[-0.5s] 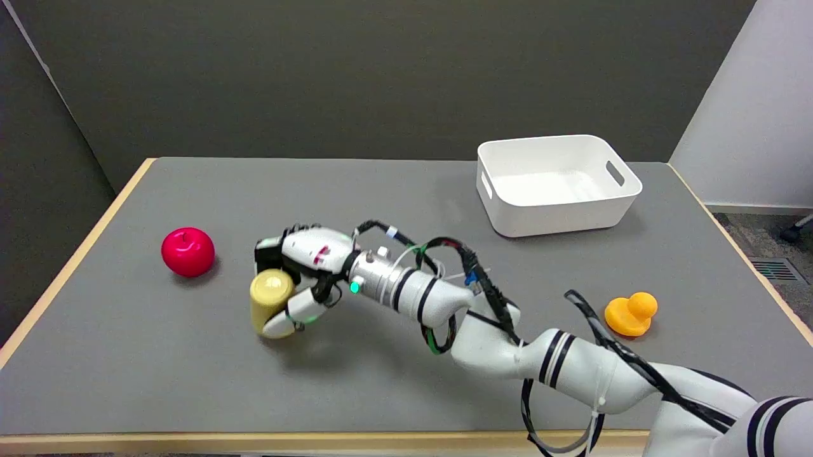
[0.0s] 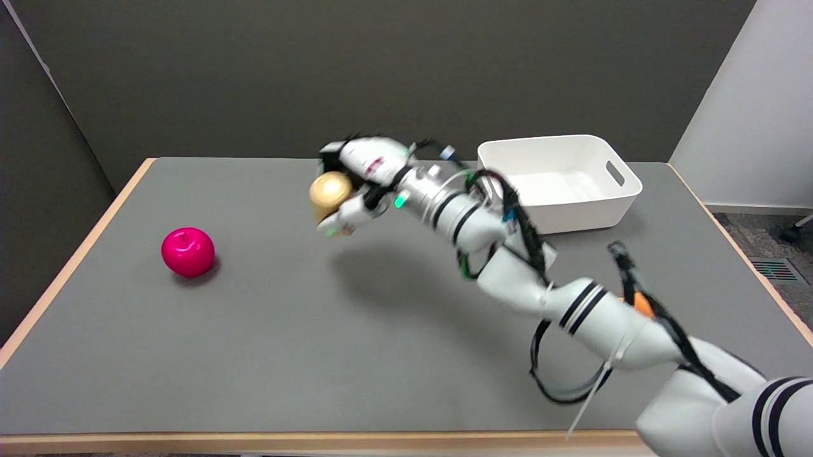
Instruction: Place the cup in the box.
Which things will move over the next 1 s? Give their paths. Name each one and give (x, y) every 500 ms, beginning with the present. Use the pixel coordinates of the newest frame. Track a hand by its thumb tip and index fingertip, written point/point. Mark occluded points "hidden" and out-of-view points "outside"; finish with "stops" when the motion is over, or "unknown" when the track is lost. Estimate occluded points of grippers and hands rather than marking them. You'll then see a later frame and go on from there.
yellow cup: (333, 203) (475, 128) (577, 135)
white robot hand: (321, 230)/(323, 174) (457, 146)/(471, 100) (556, 149)/(575, 108)

